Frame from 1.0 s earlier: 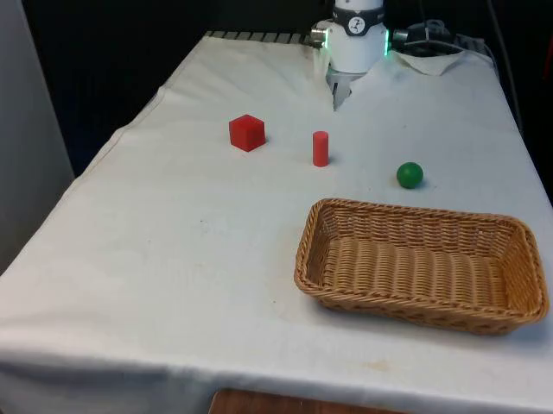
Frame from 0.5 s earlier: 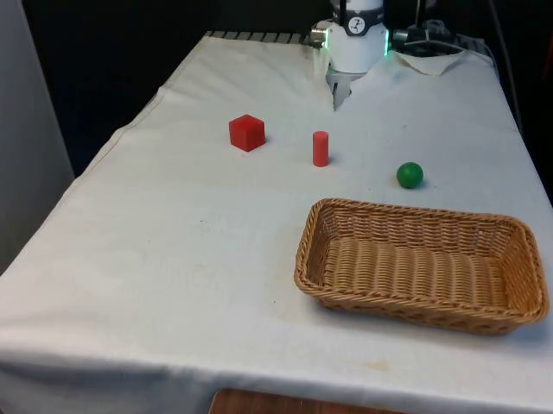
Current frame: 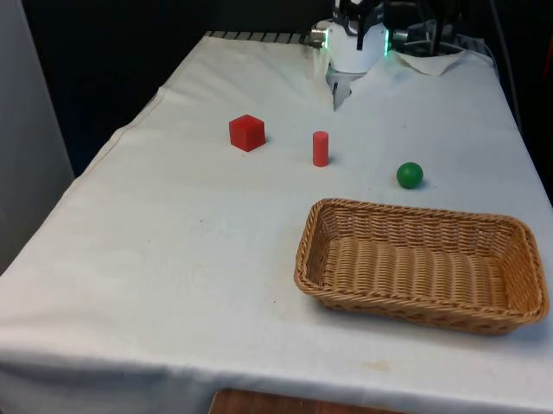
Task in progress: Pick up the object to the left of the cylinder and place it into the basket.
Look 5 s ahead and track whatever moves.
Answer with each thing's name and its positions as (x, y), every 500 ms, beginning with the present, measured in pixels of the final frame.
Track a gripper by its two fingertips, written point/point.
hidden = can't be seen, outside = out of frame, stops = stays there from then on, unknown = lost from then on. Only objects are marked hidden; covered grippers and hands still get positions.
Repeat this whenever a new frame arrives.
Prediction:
black two-finger gripper: (359, 49)/(434, 52) (378, 81)/(451, 83) (394, 108)/(462, 111) (395, 127)/(458, 130) (392, 138)/(452, 142) (389, 148)/(446, 152) (384, 156)/(440, 161) (380, 164)/(435, 170) (377, 171)/(430, 178) (381, 174)/(424, 179) (385, 177)/(418, 181)

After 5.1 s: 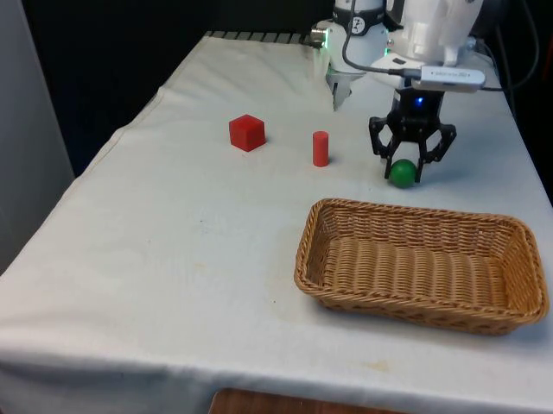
green ball: (403, 173) (404, 160) (403, 160) (400, 166) (397, 172) (393, 195) (384, 224) (382, 247) (380, 255) (378, 264) (378, 272)
black two-finger gripper: (386, 178)/(417, 181) (386, 166)/(418, 170) (385, 167)/(419, 171) (381, 173)/(416, 178) (377, 179)/(414, 185) (372, 202)/(410, 209) (363, 230)/(402, 239) (361, 253)/(401, 260) (354, 246)/(410, 257) (347, 240)/(418, 254) (339, 216)/(412, 229)

